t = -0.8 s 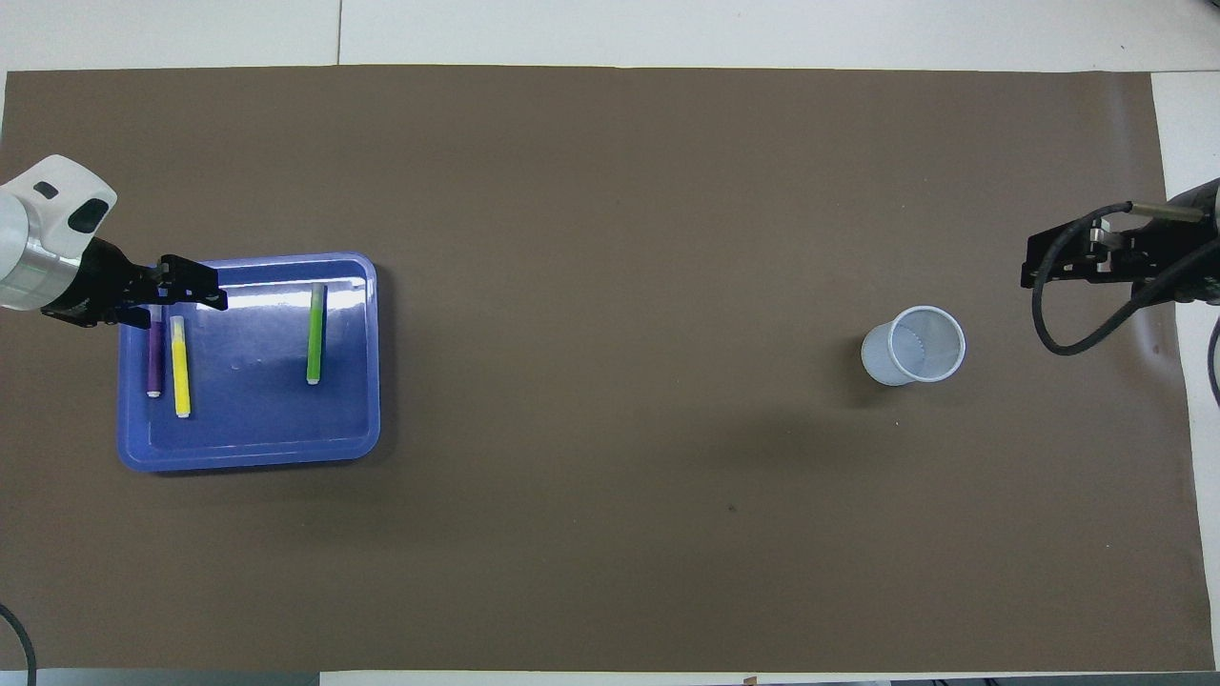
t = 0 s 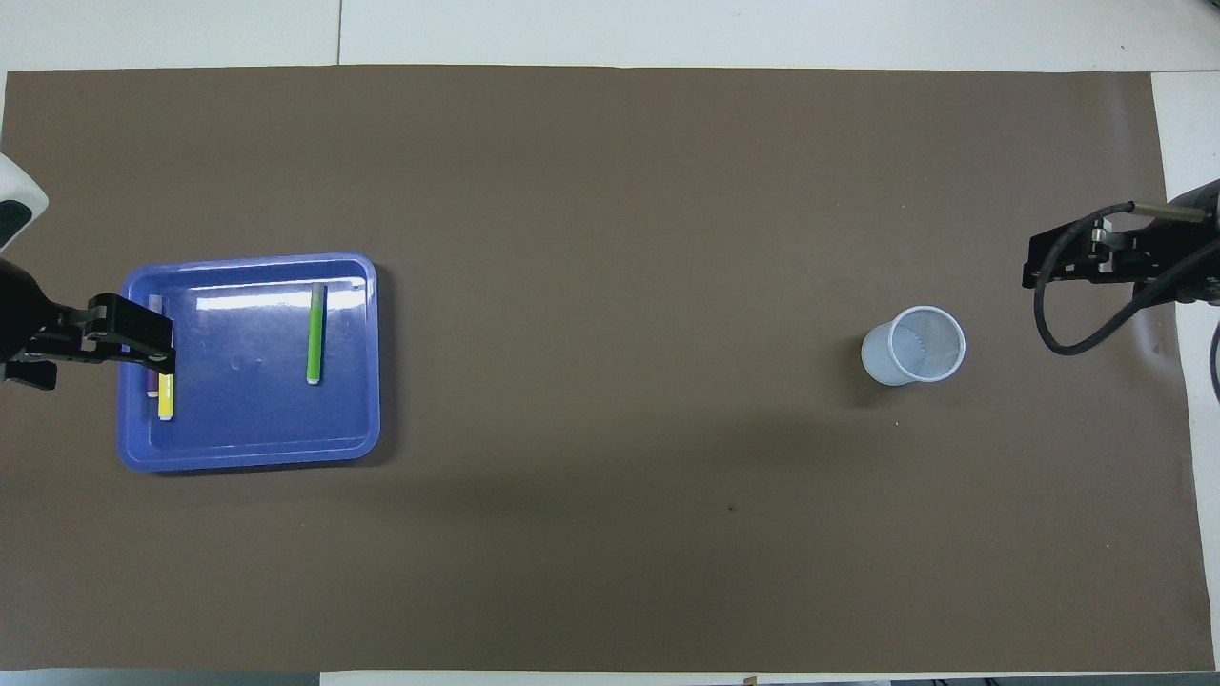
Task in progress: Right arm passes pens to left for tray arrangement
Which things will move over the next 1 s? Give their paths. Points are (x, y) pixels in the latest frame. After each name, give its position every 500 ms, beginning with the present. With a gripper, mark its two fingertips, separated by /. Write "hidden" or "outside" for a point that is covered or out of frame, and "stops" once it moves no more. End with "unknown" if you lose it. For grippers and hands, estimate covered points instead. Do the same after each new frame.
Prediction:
robot's left gripper: (161, 360)/(49, 376) (164, 343)/(55, 358) (177, 316)/(73, 327)

